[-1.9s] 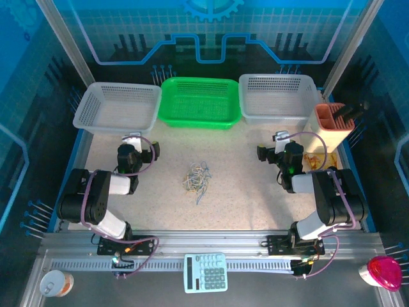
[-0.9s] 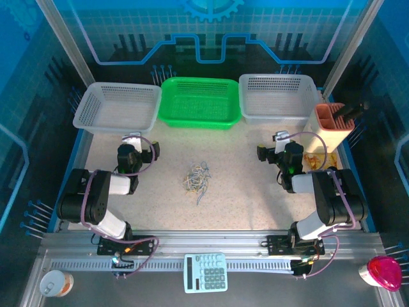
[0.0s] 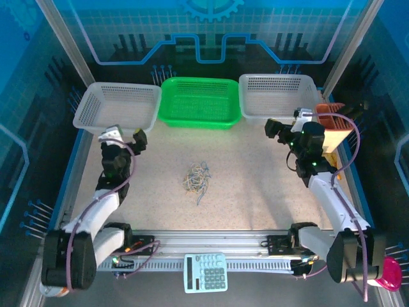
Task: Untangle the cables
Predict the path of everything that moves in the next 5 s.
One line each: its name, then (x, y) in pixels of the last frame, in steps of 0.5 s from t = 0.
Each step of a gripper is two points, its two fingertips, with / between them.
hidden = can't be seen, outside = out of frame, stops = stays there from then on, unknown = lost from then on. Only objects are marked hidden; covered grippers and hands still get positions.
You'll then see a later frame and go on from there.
blue cable: (201, 174) (201, 174) (201, 174) (201, 174) (202, 171) (202, 166) (203, 160) (203, 153) (204, 146) (205, 140) (204, 127)
white cable: (196, 179) (196, 179) (196, 179) (196, 179) (196, 178) (197, 177) (199, 175) (202, 173) (205, 173) (207, 173) (209, 173)
yellow cable: (194, 180) (194, 180) (194, 180) (194, 180) (195, 179) (195, 178) (199, 176) (205, 174) (208, 173) (211, 172) (213, 172)
yellow cable: (195, 180) (195, 180) (195, 180) (195, 180) (195, 179) (195, 178) (198, 176) (202, 174) (205, 174) (207, 174) (209, 175)
robot's left gripper: (115, 136)/(138, 129) (137, 134)/(157, 127) (152, 164)/(173, 159) (154, 165)/(176, 161) (155, 165)/(177, 161) (156, 165)/(177, 161) (159, 164)/(180, 161) (164, 159)/(184, 154) (165, 158)/(184, 154) (167, 154)/(187, 152) (171, 152)/(189, 151)
robot's right gripper: (271, 120)/(292, 123) (226, 152)/(242, 150) (211, 180)/(220, 177) (206, 174)/(213, 172) (208, 173)/(213, 172) (208, 163)/(209, 163) (208, 151)/(209, 151) (211, 138)/(211, 138) (209, 129)/(210, 128) (207, 118)/(208, 117) (206, 107)/(206, 107)

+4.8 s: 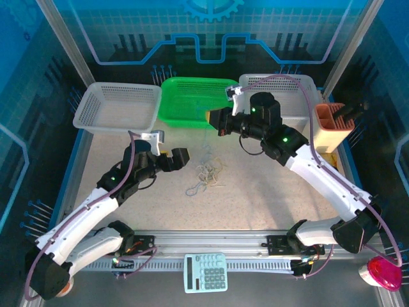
blue cable: (205, 136) (201, 114) (200, 93) (204, 92) (204, 106) (203, 110) stops
white cable: (208, 173) (209, 173) (210, 173) (210, 173) (210, 173) (210, 173) (210, 173) (210, 173) (210, 173) (210, 173) (209, 163)
robot's right gripper: (207, 114)/(207, 114) (207, 92)/(208, 92) (214, 68)/(214, 68) (216, 66)/(216, 66) (208, 93)/(213, 93) (206, 90)/(219, 90) (216, 126)/(227, 126) (220, 152)/(229, 154) (219, 158)/(225, 160) (220, 158)/(220, 158) (216, 139)/(216, 139)

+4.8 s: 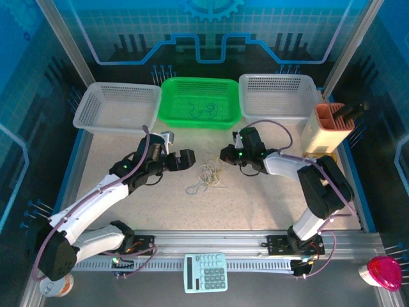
white cable: (210, 171) (207, 155) (206, 155) (204, 153) (204, 152) (205, 151) (211, 145) (218, 139) (214, 133) (208, 127) (225, 107)
yellow cable: (213, 172) (209, 165) (216, 167) (215, 166) (209, 165) (205, 165) (213, 168) (220, 171) (217, 168) (210, 164) (210, 167)
blue cable: (201, 182) (205, 169) (204, 171) (203, 168) (205, 168) (207, 168) (215, 167) (222, 166) (218, 168) (211, 171) (206, 177)
yellow cable: (210, 174) (204, 167) (204, 168) (205, 165) (204, 165) (205, 166) (212, 167) (220, 168) (215, 168) (208, 168) (202, 172)
robot's left gripper: (173, 159)/(193, 156) (176, 152)/(194, 151) (183, 143)/(196, 145) (187, 143)/(201, 146) (192, 148)/(206, 152) (197, 150)/(206, 153) (193, 164)/(202, 166) (191, 167)/(201, 168) (197, 156)/(208, 160) (208, 155)/(215, 158) (204, 163)/(209, 165)
robot's right gripper: (220, 156)/(220, 156) (210, 129)/(210, 129) (209, 119)/(209, 119) (205, 115)/(205, 114) (202, 110)/(202, 110) (201, 107)/(201, 106) (212, 91)/(212, 91) (219, 85)/(219, 85) (219, 86)/(219, 86) (206, 85)/(206, 85) (229, 49)/(229, 49)

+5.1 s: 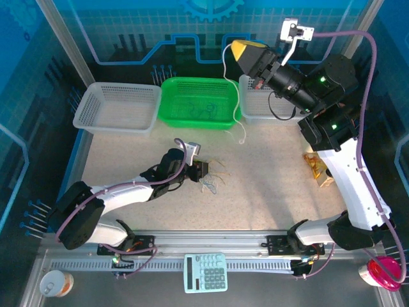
white cable: (235, 98) (235, 99) (239, 91) (252, 86) (259, 89) (260, 103) (261, 107) stops
robot's left gripper: (204, 163)/(209, 165) (200, 157)/(211, 161) (193, 150)/(210, 155) (188, 149)/(207, 153) (187, 147)/(206, 152) (187, 147)/(205, 152) (186, 147)/(205, 152) (184, 149)/(203, 153) (177, 155)/(196, 157) (164, 157)/(182, 152) (163, 157)/(181, 151)
robot's right gripper: (234, 44)/(234, 44) (247, 38)/(247, 38) (252, 33)/(252, 33) (272, 23)/(273, 23) (263, 40)/(264, 40) (257, 84)/(257, 84) (252, 97)/(262, 101) (247, 77)/(262, 82) (221, 124)/(236, 125) (210, 164)/(224, 165) (201, 160)/(214, 163)

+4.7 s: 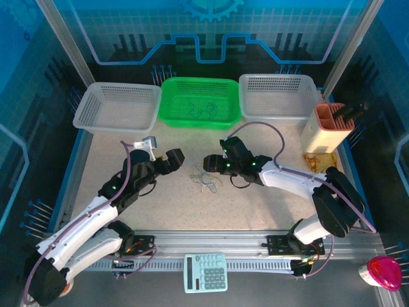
yellow cable: (212, 170) (212, 170) (208, 167) (206, 162) (206, 154) (204, 148) (204, 144) (204, 143) stops
robot's left gripper: (163, 157)/(181, 152) (163, 156)/(181, 151) (164, 157)/(181, 151) (169, 159)/(186, 153) (175, 160)/(189, 155) (178, 160)/(190, 155) (184, 155)/(194, 155) (193, 148)/(202, 150) (197, 148)/(205, 149) (201, 144)/(208, 145) (204, 147)/(205, 147)
robot's right gripper: (206, 164)/(219, 165) (202, 161)/(213, 164) (208, 160)/(209, 160) (207, 149)/(207, 149) (208, 141)/(208, 141) (207, 136)/(208, 136) (209, 135)/(209, 135) (209, 135)/(209, 135) (205, 133)/(205, 133) stops

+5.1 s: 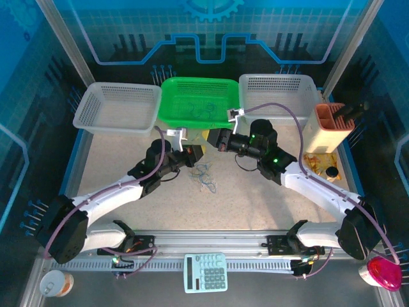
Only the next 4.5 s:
yellow cable: (202, 141) (203, 145) (194, 133) (163, 101) (142, 83) (130, 91) (133, 107) (136, 113) stops
robot's left gripper: (204, 147)/(204, 147) (198, 138)/(199, 138) (198, 113)/(198, 113) (157, 79)/(157, 79) (135, 60)/(135, 60) (122, 61)/(122, 61) (128, 88)/(133, 85) (121, 96)/(135, 87) (141, 101)/(154, 91) (159, 163)/(173, 153)
robot's right gripper: (204, 133)/(204, 133) (209, 134)/(210, 135) (210, 145)/(216, 148) (221, 145)/(230, 147) (231, 156)/(242, 156) (235, 160)/(247, 160) (237, 160)/(249, 160) (237, 161)/(250, 161) (228, 169)/(241, 169) (215, 180)/(227, 178)

